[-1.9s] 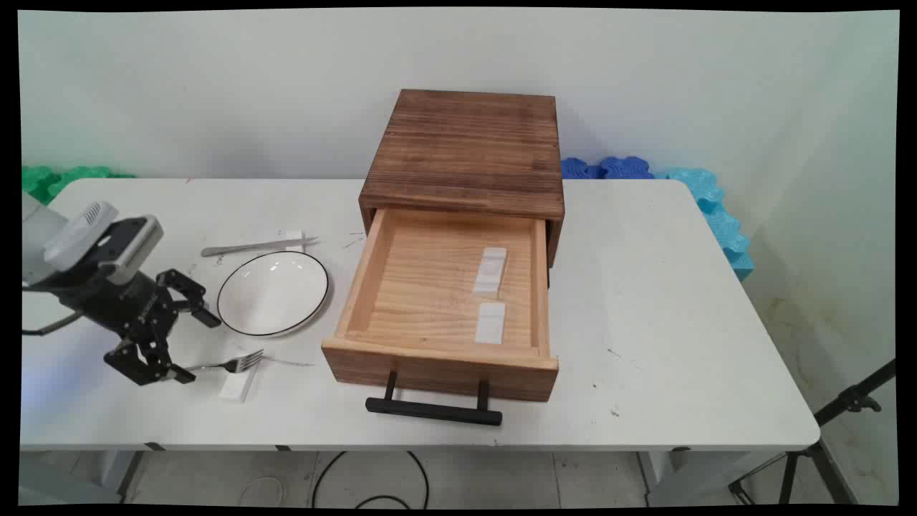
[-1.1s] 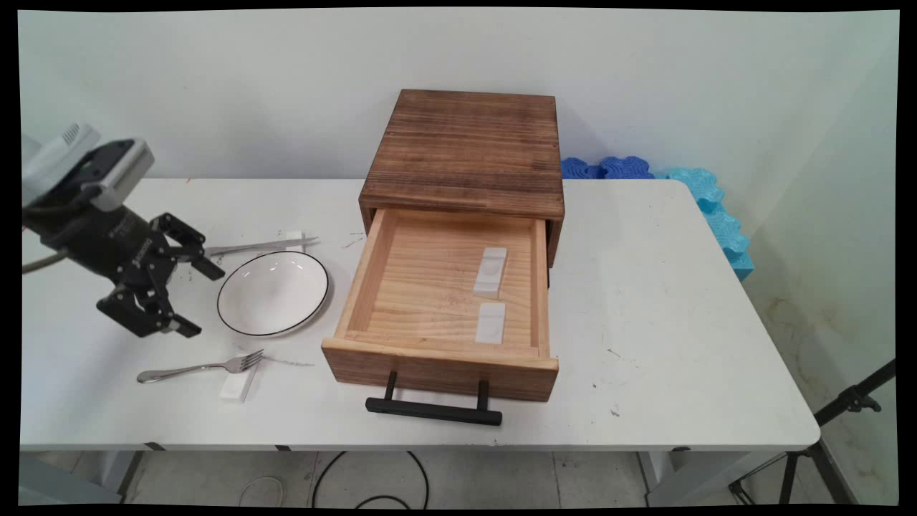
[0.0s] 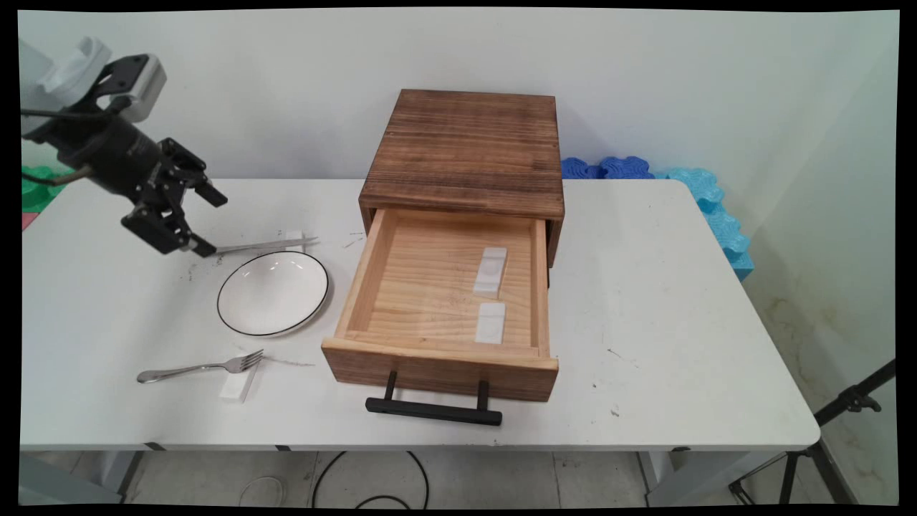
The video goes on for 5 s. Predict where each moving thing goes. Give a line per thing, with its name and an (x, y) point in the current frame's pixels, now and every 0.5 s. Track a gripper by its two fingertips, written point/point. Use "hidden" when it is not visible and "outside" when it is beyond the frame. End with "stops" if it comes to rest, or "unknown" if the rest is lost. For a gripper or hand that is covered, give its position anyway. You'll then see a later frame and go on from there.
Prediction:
black robot gripper: (213, 252)/(225, 201) (218, 229)/(225, 183) (216, 219)/(223, 176) (216, 221)/(225, 179) (222, 228)/(232, 188) (228, 236)/(239, 196) (240, 245)/(251, 206) (252, 253)/(263, 216) (260, 255)/(269, 219) (265, 252)/(271, 229) (264, 245)/(268, 238)

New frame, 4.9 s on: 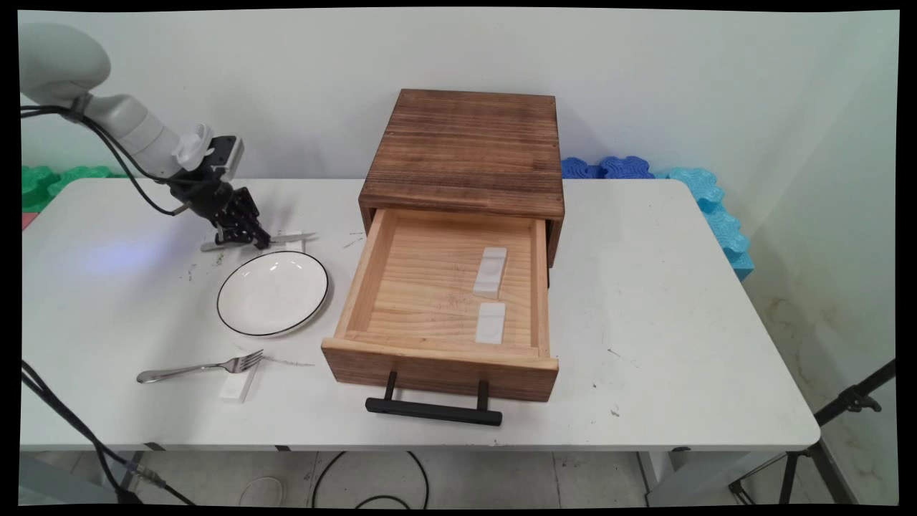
silver table knife: (259, 241) (258, 240) (255, 232) (252, 217) (253, 204) (262, 197) (282, 195) (317, 199) (354, 205) (389, 209) (420, 215)
black robot gripper: (264, 245)/(268, 238) (263, 245)/(266, 237) (261, 236)/(265, 229) (258, 223)/(262, 216) (260, 210)/(265, 202) (269, 203)/(274, 194) (290, 201)/(295, 192) (323, 205)/(329, 196) (359, 211)/(364, 202) (395, 215)/(399, 206) (426, 221)/(428, 212)

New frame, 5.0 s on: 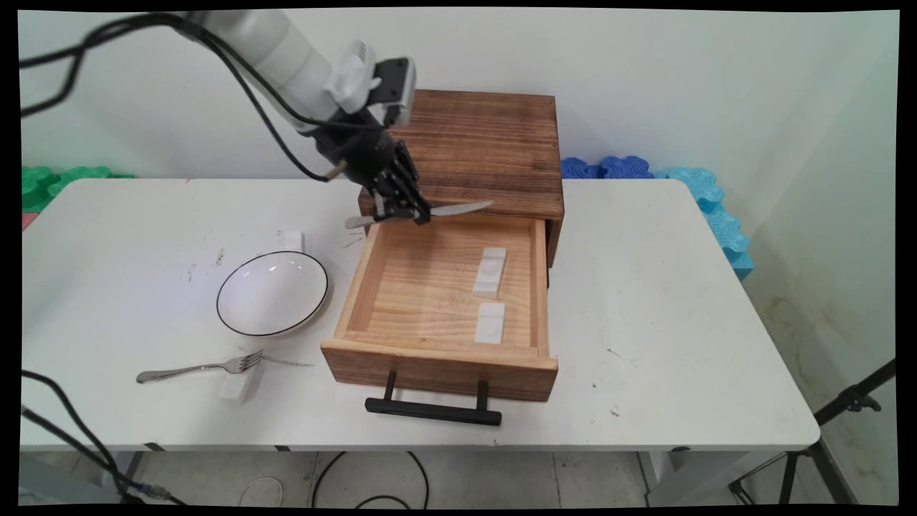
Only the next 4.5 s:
silver table knife: (420, 215) (433, 222) (441, 230) (449, 238) (456, 246) (458, 253) (461, 261) (464, 268) (466, 273) (460, 278)
black robot gripper: (426, 221)/(428, 212) (439, 229)/(443, 220) (447, 236)/(450, 228) (454, 244)/(457, 236) (460, 252)/(463, 243) (463, 259)/(467, 251) (466, 266)/(470, 258) (470, 273)/(474, 265) (475, 280)/(479, 263) (477, 291)/(481, 249)

